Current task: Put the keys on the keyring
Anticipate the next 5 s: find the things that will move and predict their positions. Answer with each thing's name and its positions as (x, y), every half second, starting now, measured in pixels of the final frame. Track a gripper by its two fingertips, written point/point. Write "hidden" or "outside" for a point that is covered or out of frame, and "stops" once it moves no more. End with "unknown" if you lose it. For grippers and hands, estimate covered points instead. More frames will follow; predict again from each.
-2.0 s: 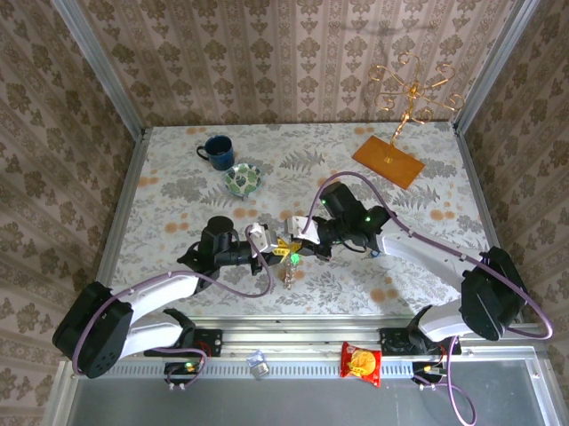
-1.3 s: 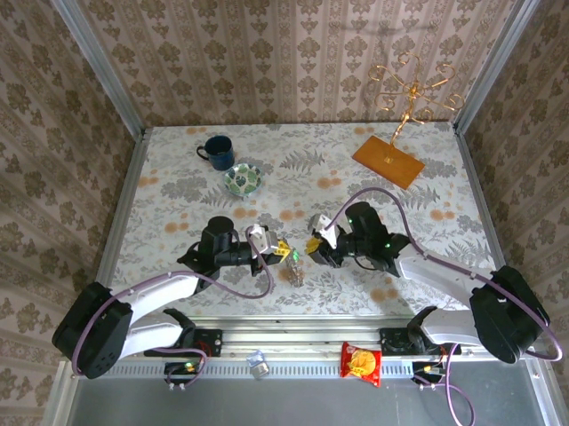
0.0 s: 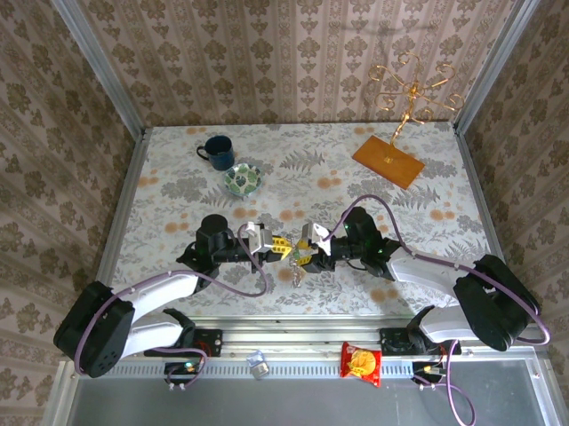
large metal keyring disc: (294, 260) (291, 260) (289, 259) (292, 255) (295, 246) (269, 250) (242, 242) (258, 242) (279, 245) (283, 245) (284, 245)
key with green tag: (296, 254) (296, 254) hidden hidden hidden hidden hidden hidden hidden hidden (320, 242)
robot's left gripper: (291, 247)/(291, 248) (291, 247)/(291, 248) (289, 246)/(289, 246) (288, 247)/(288, 247) (282, 233)/(287, 250) (212, 207)/(231, 217) (178, 218)/(202, 219) (182, 218)/(206, 219) (185, 216)/(209, 217) (190, 209)/(220, 213) (186, 213)/(220, 213)
robot's right gripper: (295, 262)/(297, 248) (293, 259)/(294, 252) (296, 255)/(296, 254) (300, 249)/(300, 248) (304, 241)/(304, 240) (280, 240)/(280, 239) (237, 239)/(237, 238) (284, 245)/(284, 244) (316, 243)/(316, 240) (337, 214)/(341, 202) (346, 210)/(354, 208)

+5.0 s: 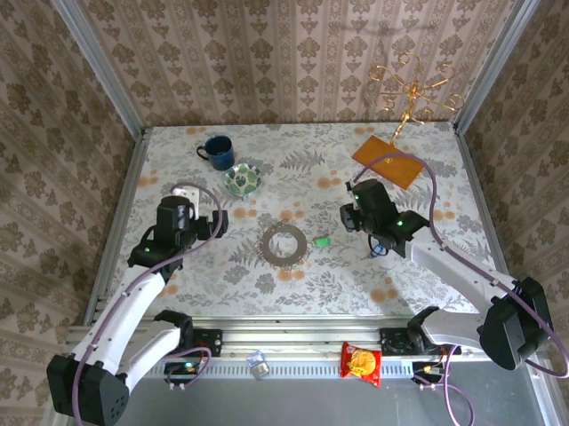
large metal keyring disc: (284, 245) (284, 245) (284, 245) (283, 245) (285, 244) (301, 237) (308, 233) stops
key with green tag: (320, 242) hidden hidden hidden hidden hidden hidden hidden (339, 241) hidden hidden
robot's left gripper: (187, 213)/(220, 213) (210, 229)/(238, 227) (212, 235)/(240, 232) (212, 235)/(239, 232) (211, 235)/(239, 232) (211, 235)/(239, 233) (217, 238)/(244, 237) stops
robot's right gripper: (345, 210)/(353, 209) (306, 259)/(313, 257) (294, 261)/(301, 260) (291, 262)/(301, 261) (296, 266)/(297, 266) (318, 255)/(319, 255) (324, 248)/(331, 245) (313, 256)/(323, 252) (310, 254)/(319, 250) (316, 252)/(322, 249) (318, 249)/(323, 247)

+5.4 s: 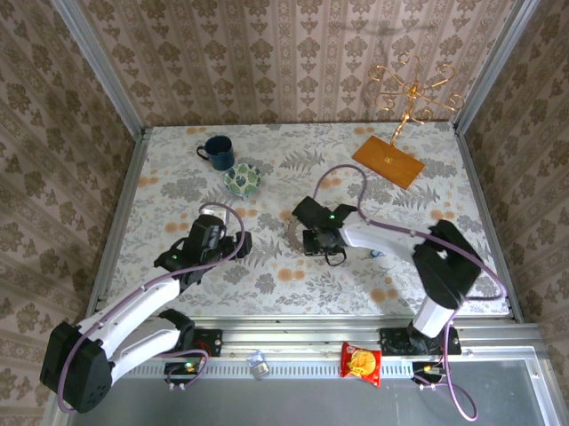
large metal keyring disc: (309, 232) (309, 232) (309, 232) (308, 232) (309, 237) (308, 246) (308, 252) (300, 246) (265, 256) (288, 264) (295, 264)
key with green tag: hidden hidden hidden hidden hidden hidden hidden (299, 232) hidden (275, 241) (274, 239)
robot's left gripper: (218, 236)/(246, 236) (219, 235)/(246, 235) (219, 234)/(246, 234) (218, 234)/(246, 234) (218, 234)/(246, 234) (229, 225)/(251, 231) (256, 215)/(267, 228) (253, 207)/(265, 220) (214, 205)/(232, 210) (213, 209)/(231, 213) (214, 209)/(231, 214)
robot's right gripper: (312, 249)/(323, 248) (311, 248)/(319, 255) (307, 249)/(314, 256) (310, 254)/(311, 255) (309, 252)/(310, 252) (316, 250)/(317, 249) (313, 241)/(313, 240) (298, 230)/(298, 229) (262, 240)/(263, 239) (309, 254)/(309, 253) (323, 259)/(324, 258)

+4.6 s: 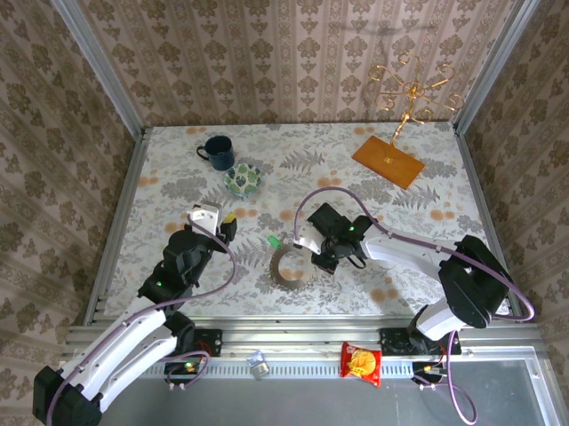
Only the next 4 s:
robot's right gripper: (316, 259)/(317, 258) (324, 259)/(324, 258) (319, 251)/(325, 239) (322, 263)/(332, 261) (322, 273)/(327, 273) (322, 273)/(326, 273) (320, 272)/(324, 272) stops

